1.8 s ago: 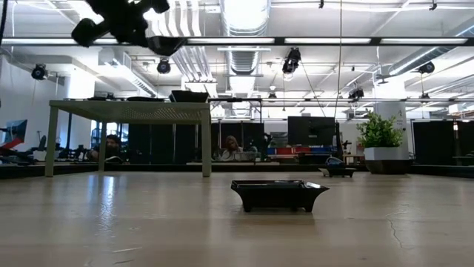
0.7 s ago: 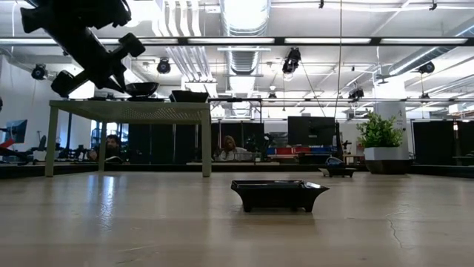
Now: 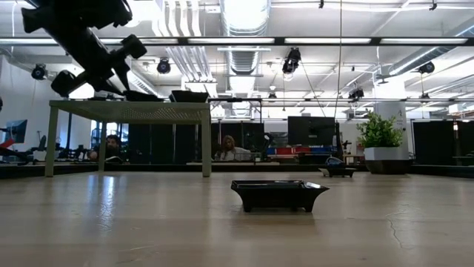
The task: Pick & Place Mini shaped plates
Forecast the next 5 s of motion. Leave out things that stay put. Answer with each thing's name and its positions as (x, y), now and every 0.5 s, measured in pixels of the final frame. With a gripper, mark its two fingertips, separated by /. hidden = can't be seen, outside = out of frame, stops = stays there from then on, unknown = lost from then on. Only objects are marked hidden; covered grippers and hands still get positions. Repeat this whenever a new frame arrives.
robot's left gripper: (122, 90)/(127, 87) (123, 80)/(128, 78) (146, 59)/(149, 58) (124, 26)/(124, 26) (36, 19)/(36, 19) outside outside outside outside outside outside
robot's right gripper: outside outside outside outside outside outside/(336, 1) outside stops

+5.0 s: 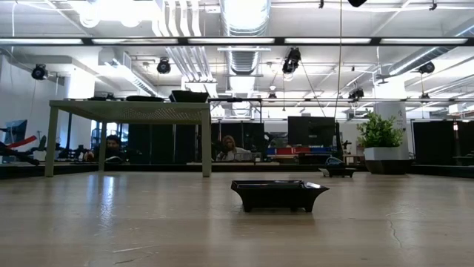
scalloped black mini plate: hidden hidden hidden hidden hidden hidden (187, 70) (187, 79) (186, 85) (186, 89) (185, 92)
robot's left gripper: outside outside outside outside outside (161, 27)/(161, 27) (183, 60)/(183, 60) (186, 75)/(186, 75) (186, 79)/(186, 79) (186, 80)/(187, 79) (181, 80)/(182, 80)

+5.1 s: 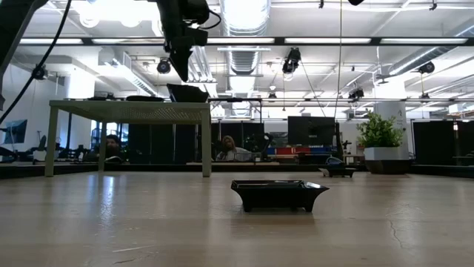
robot's left gripper: (181, 80)/(182, 80) (185, 78)/(185, 78) (185, 84)/(185, 84) (185, 82)/(185, 82) (180, 83)/(180, 83) (182, 78)/(182, 78) (191, 31)/(191, 31) outside outside outside (212, 54)/(212, 54)
robot's right gripper: outside outside outside outside outside outside outside (352, 27)/(350, 30) (358, 40)/(356, 42) (362, 41)/(361, 44) (363, 44)/(362, 47)

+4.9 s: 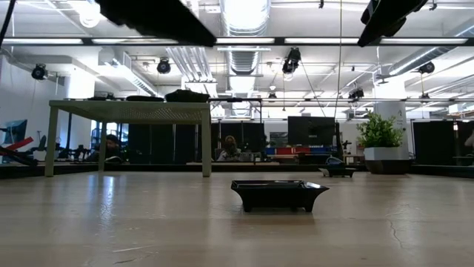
rectangular black footed mini plate: (278, 196) (278, 196) (278, 196) (278, 196) (278, 195) (275, 194) (275, 189) (278, 186) (283, 154) (246, 99) (180, 44)
robot's left gripper: (211, 42)/(211, 42) (212, 53)/(212, 53) (216, 62)/(216, 57) (246, 126)/(248, 124) (259, 162)/(262, 163) (247, 183)/(249, 183) (246, 185)/(248, 185) (240, 191)/(242, 191) (247, 170)/(247, 170) (219, 69)/(219, 69) (162, 31)/(162, 31)
robot's right gripper: (363, 43)/(361, 45) (366, 52)/(364, 54) stops

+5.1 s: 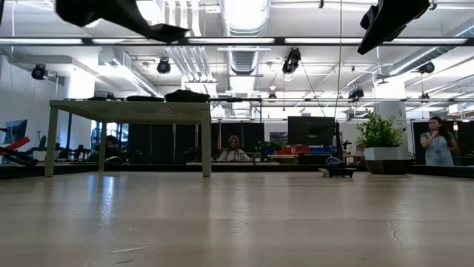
rectangular black footed mini plate: (167, 33) (139, 44) (112, 56) (101, 68) (94, 80) (97, 91) (100, 96) stops
robot's left gripper: (150, 33)/(150, 33) (116, 44)/(116, 44) (98, 54)/(98, 54) (85, 68)/(85, 68) (86, 80)/(86, 80) (86, 87)/(86, 87) (83, 88)/(87, 87) (93, 67)/(96, 67) (110, 80)/(113, 80) (103, 84)/(105, 84) (98, 86)/(101, 87)
robot's right gripper: (363, 50)/(361, 52) (363, 50)/(361, 52) (360, 47)/(358, 49) (359, 46)/(357, 48) (357, 44)/(355, 46) stops

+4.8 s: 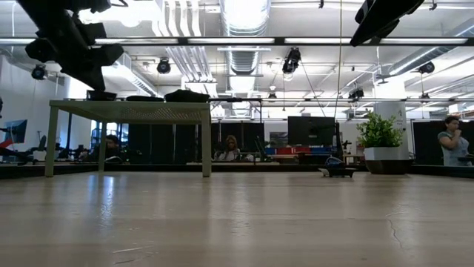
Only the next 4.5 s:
robot's left gripper: (99, 87)/(102, 87) (98, 83)/(101, 83) (96, 89)/(99, 89) (93, 84)/(95, 85) (102, 67)/(104, 68) (102, 81)/(104, 81) (114, 78)/(116, 78) (113, 84)/(115, 84) (109, 78)/(113, 79) (103, 86)/(106, 88)
robot's right gripper: (355, 42)/(353, 44) (355, 42)/(353, 44) (356, 41)/(354, 44) (356, 42)/(354, 44) (356, 41)/(354, 44) (355, 41)/(353, 44) (352, 38)/(351, 41) (352, 37)/(350, 40) (349, 35)/(348, 39) (347, 32)/(345, 36)

